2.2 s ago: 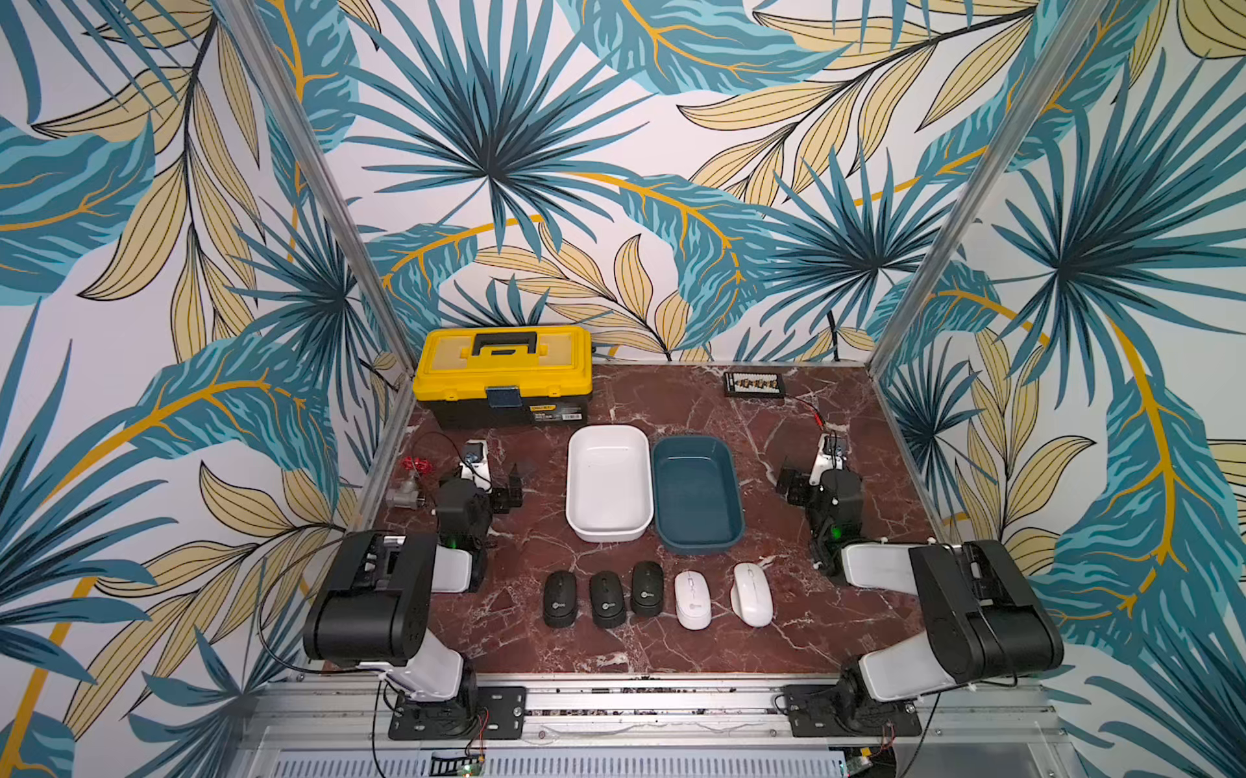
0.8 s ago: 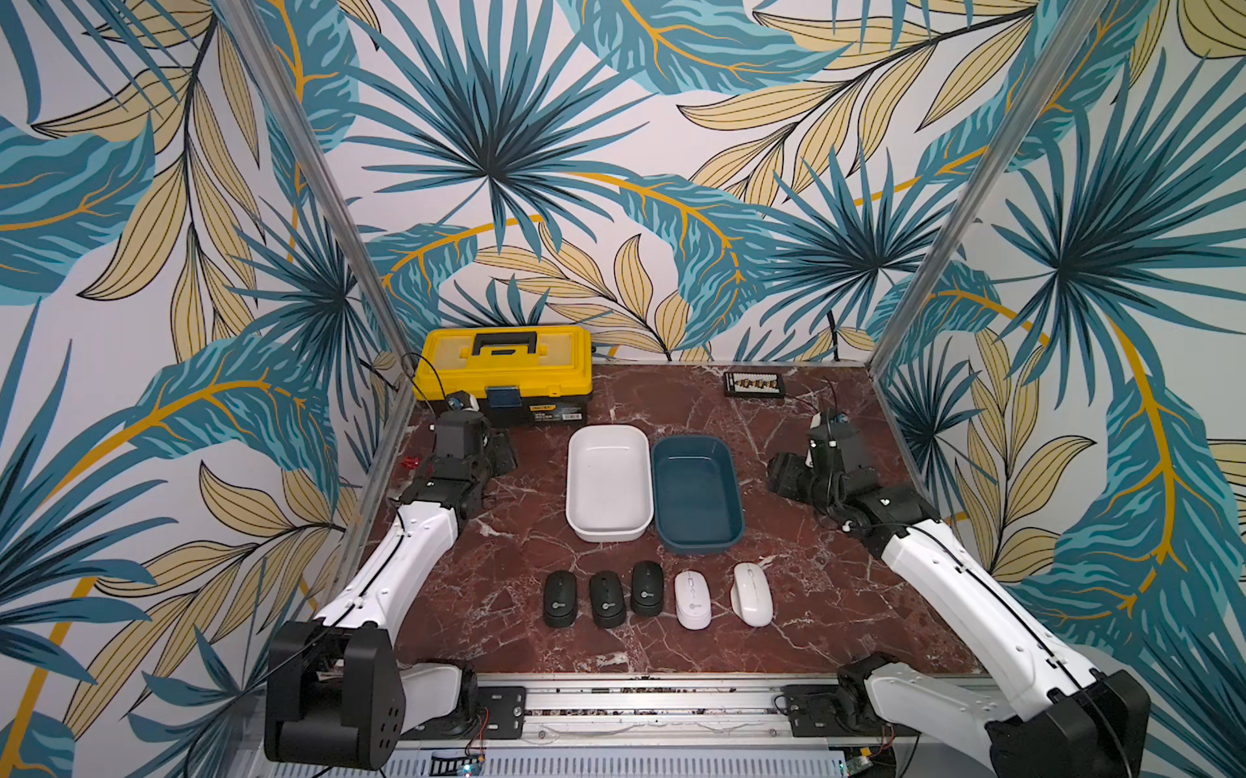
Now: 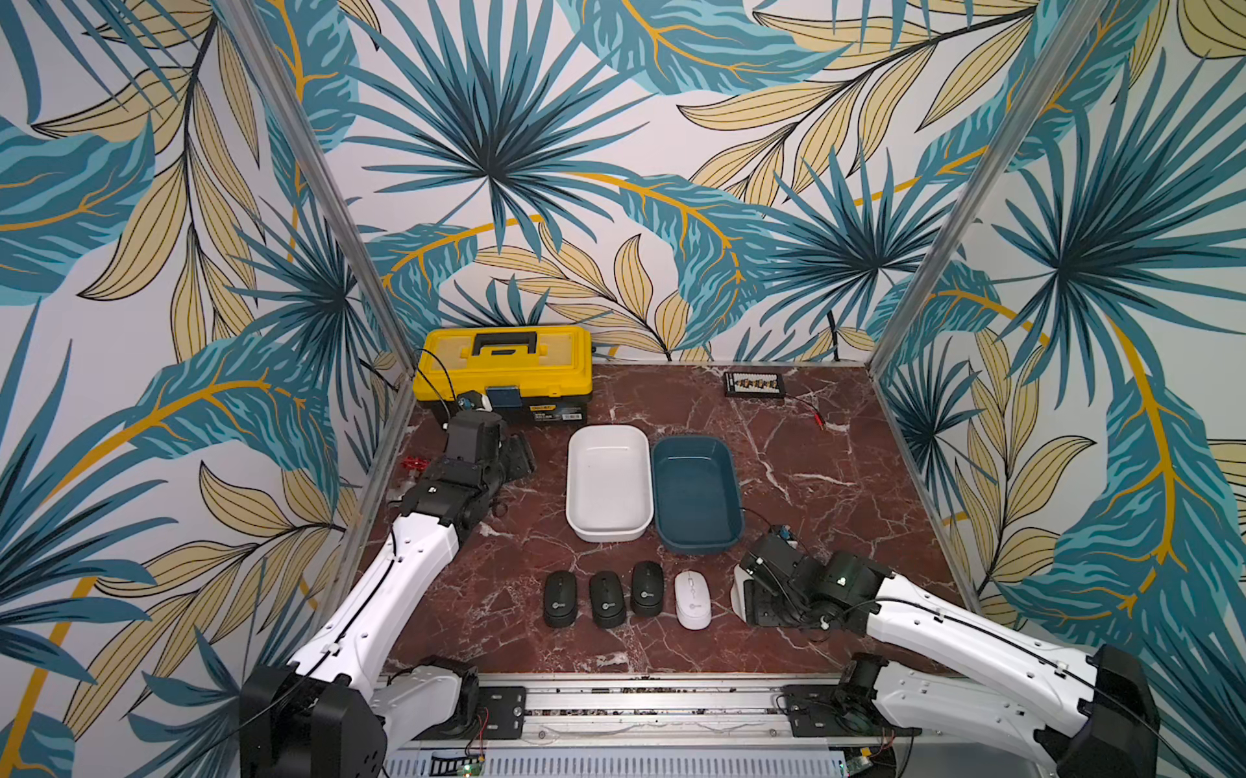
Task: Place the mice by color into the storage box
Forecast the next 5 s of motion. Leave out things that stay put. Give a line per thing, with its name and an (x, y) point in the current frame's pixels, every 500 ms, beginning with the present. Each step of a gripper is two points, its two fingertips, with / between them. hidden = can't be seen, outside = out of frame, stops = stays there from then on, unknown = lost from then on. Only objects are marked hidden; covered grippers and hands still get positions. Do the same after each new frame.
white mouse: (751, 593) (751, 593) (751, 593) (751, 593) (751, 593) (755, 596) (746, 568) (726, 510) (704, 473) (692, 469) (686, 470)
robot's right gripper: (747, 606)/(790, 609) (737, 606)/(781, 606) (736, 601)/(775, 601) (738, 599)/(777, 599) (737, 594)/(769, 595) (738, 598)/(769, 600) (747, 595)/(780, 597) (715, 510)/(749, 509) (690, 474)/(720, 471) (679, 473)/(706, 471) (675, 471)/(702, 469)

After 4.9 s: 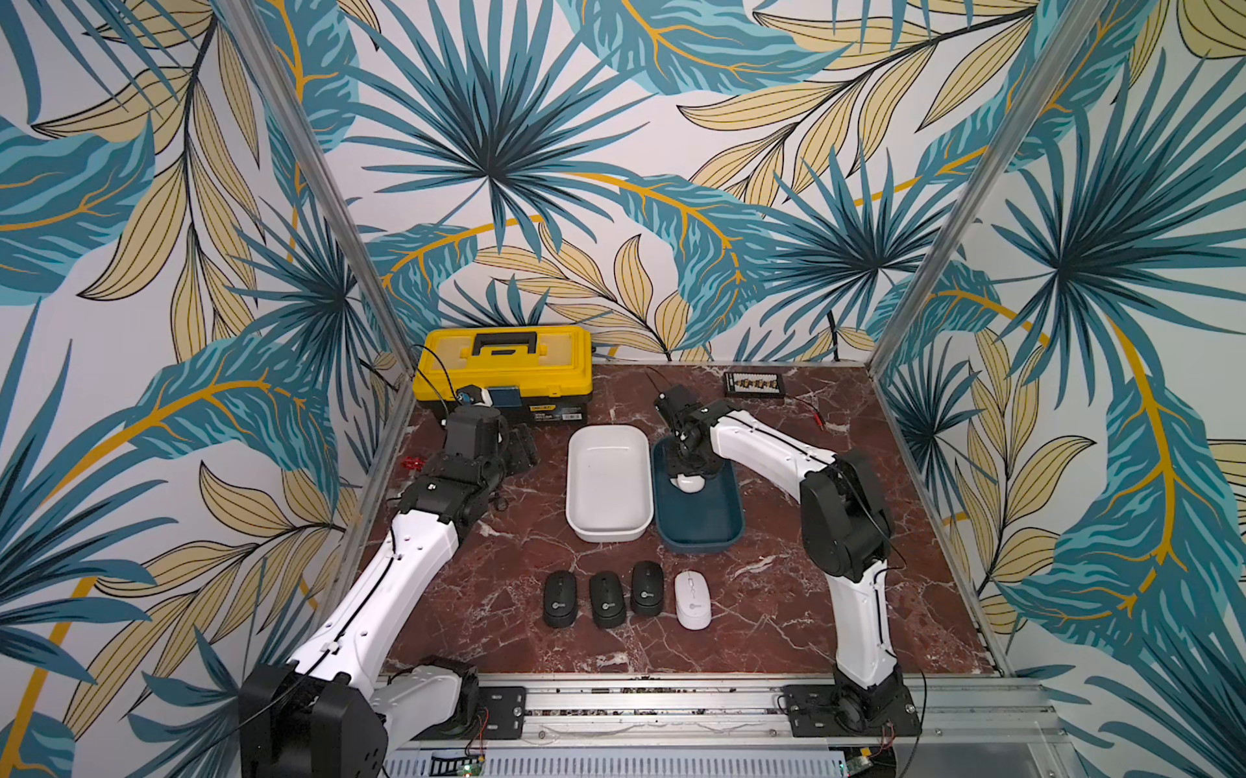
white mouse: (693, 599) (693, 599) (693, 599) (693, 599) (693, 599) (693, 599) (693, 599) (693, 598) (693, 595) (694, 581) (699, 525)
robot's right gripper: (674, 470)/(701, 467) (679, 476)/(706, 474) (676, 466)/(710, 464) (688, 516)/(729, 515) (673, 588)/(716, 585) (668, 602)/(710, 599) (670, 603)/(710, 600) (667, 598)/(704, 598) (671, 599)/(701, 598) (671, 583)/(703, 578) (682, 512)/(713, 507)

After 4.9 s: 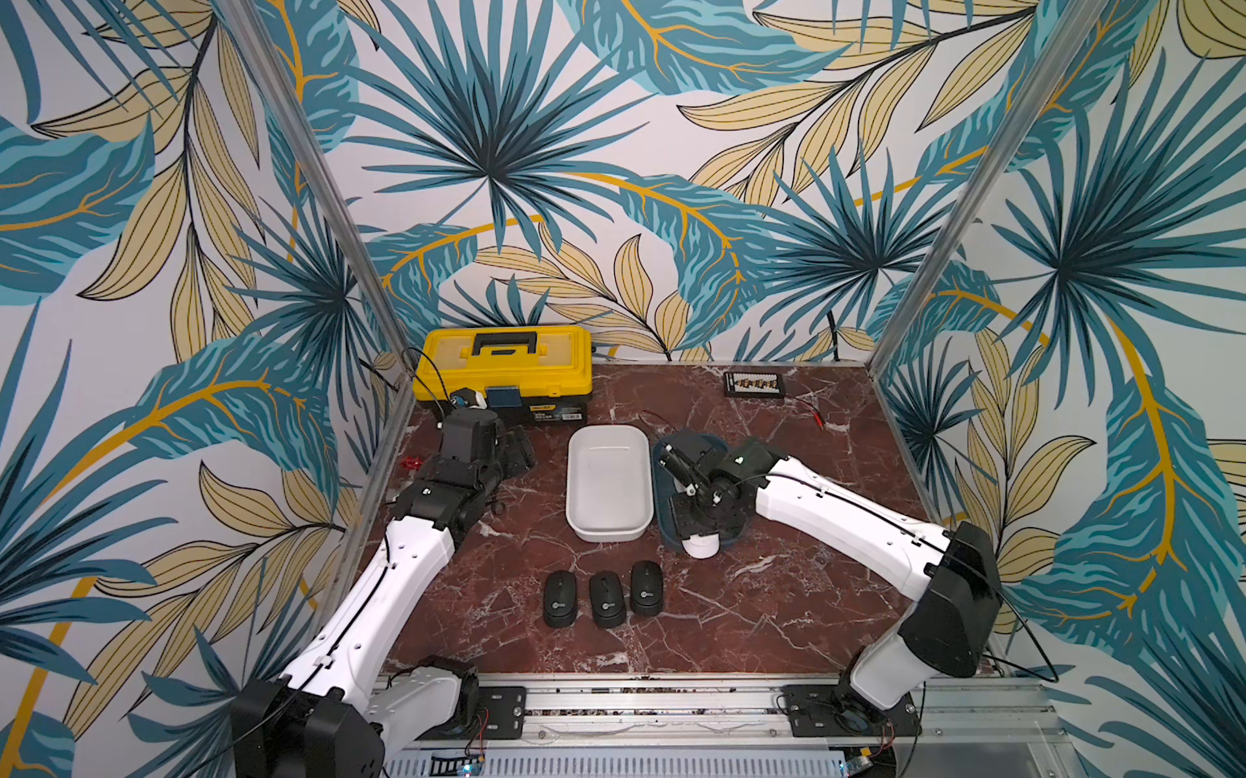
white mouse: (699, 531) (699, 503) (690, 502) (688, 509) (684, 516) (683, 517) (683, 517) (683, 517) (683, 517) (683, 517) hidden
black mouse: (646, 587) (646, 587) (646, 587) (646, 587) (646, 587) (646, 587) (646, 587) (646, 587) (646, 587) (644, 582) (631, 558)
robot's right gripper: (679, 528)/(711, 523) (682, 498)/(711, 493) (673, 500)/(701, 495) (669, 501)/(702, 495) (657, 485)/(695, 479) (633, 569)/(672, 560) (626, 586)/(665, 583) (625, 590)/(665, 587) (629, 587)/(667, 584) (631, 587)/(661, 585) (613, 560)/(645, 556)

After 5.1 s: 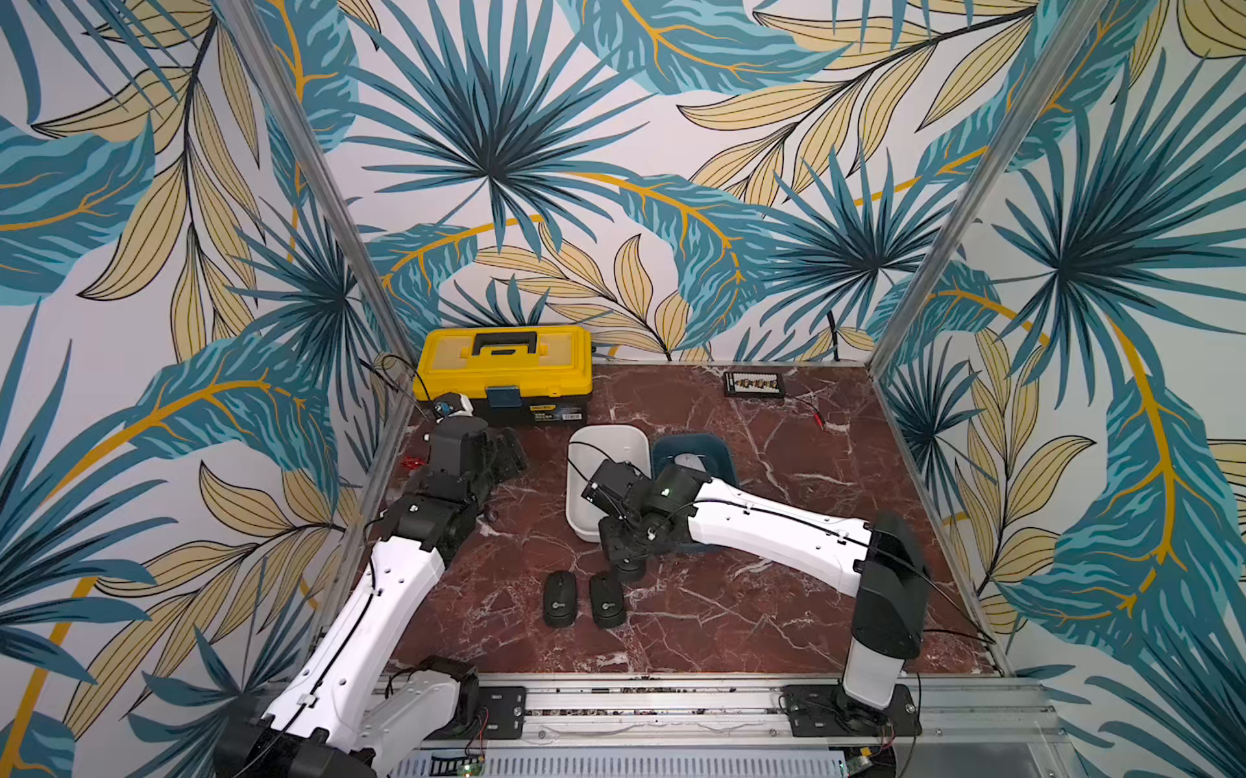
black mouse: (629, 554) (615, 486) (617, 475) stops
robot's left gripper: (479, 450)/(516, 436) (473, 451)/(511, 435) (473, 455)/(511, 439) (473, 456)/(511, 440) (474, 457)/(511, 440) (473, 456)/(511, 440) (466, 456)/(504, 439) (457, 466)/(497, 448) stops
robot's right gripper: (608, 550)/(640, 546) (596, 480)/(627, 474) (602, 472)/(629, 467) (600, 474)/(626, 468) (596, 469)/(627, 462) (590, 463)/(626, 456) (601, 571)/(639, 556) (586, 597)/(624, 584) (590, 611)/(628, 598) stops

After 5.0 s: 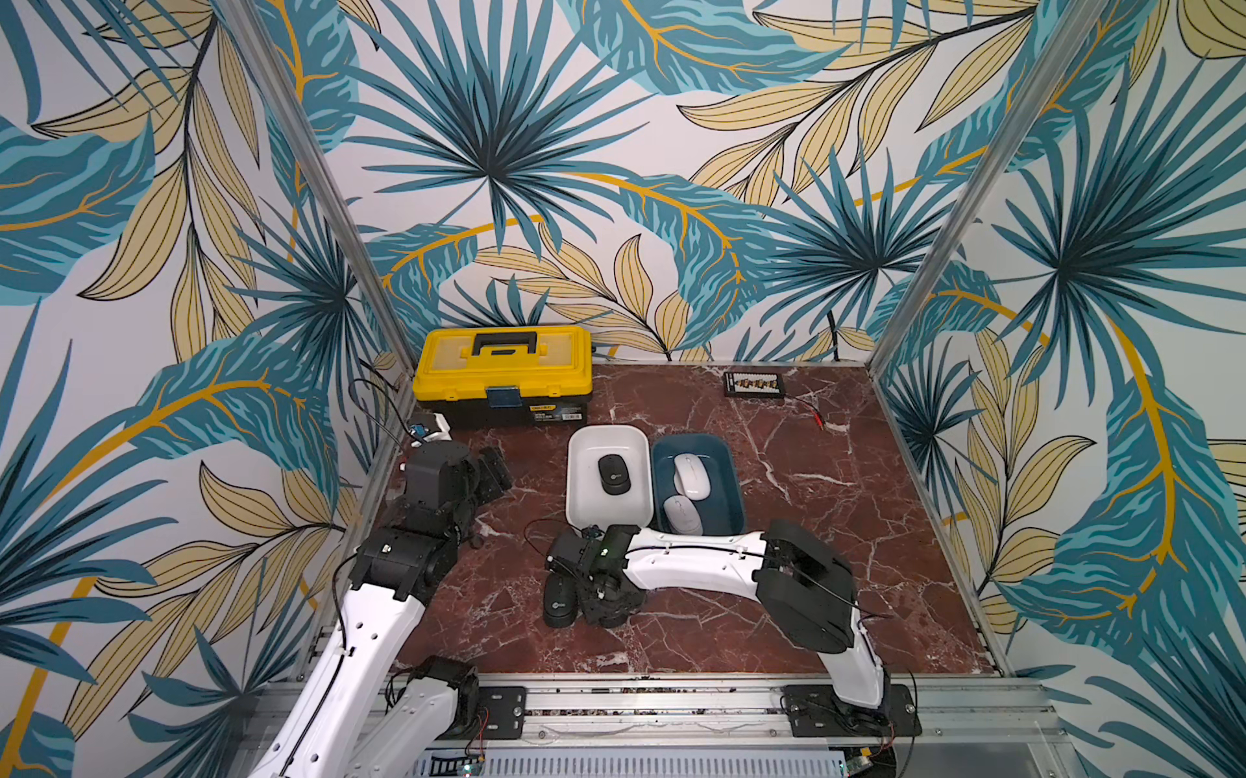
black mouse: (607, 599) (609, 597) (611, 523) (607, 490) (603, 488) (602, 492) (598, 503) stops
robot's left gripper: (457, 469)/(497, 451) (457, 469)/(497, 451) (463, 469)/(503, 451) (471, 468)/(509, 451) (467, 468)/(505, 450) (465, 468)/(503, 450) (462, 467)/(501, 449) (442, 473)/(482, 453) (411, 494)/(452, 469) (409, 508)/(451, 482) (411, 511)/(452, 486)
robot's right gripper: (594, 611)/(624, 601) (595, 606)/(626, 595) (597, 532)/(628, 521) (596, 496)/(624, 487) (593, 497)/(620, 488) (591, 498)/(617, 489) (583, 487)/(614, 478) (577, 506)/(615, 499) (561, 581)/(602, 572) (546, 603)/(589, 593) (537, 607)/(580, 597)

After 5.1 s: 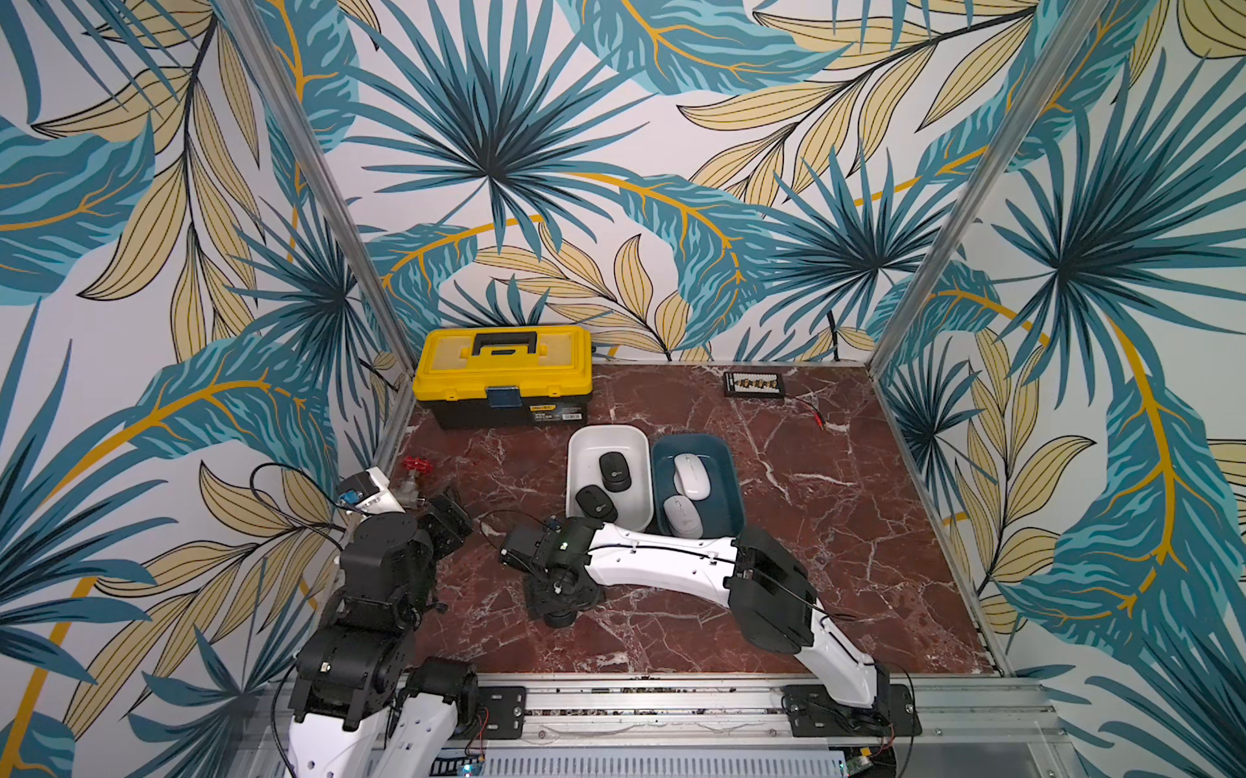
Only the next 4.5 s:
black mouse: (561, 599) (561, 599) (561, 599) (563, 599) (573, 572) (595, 518) (615, 475) stops
robot's left gripper: (411, 511)/(453, 486) (414, 513)/(455, 489) (417, 517)/(458, 492) (417, 517)/(458, 492) (416, 517)/(457, 492) (421, 515)/(462, 490) (434, 501)/(474, 477) (450, 486)/(487, 463) (457, 480)/(493, 458) (458, 478)/(494, 455)
robot's right gripper: (539, 608)/(582, 598) (538, 613)/(581, 604) (540, 611)/(581, 603) (545, 611)/(576, 605) (553, 594)/(585, 585) (572, 523)/(604, 512) (601, 479)/(630, 471) (604, 479)/(631, 472) stops

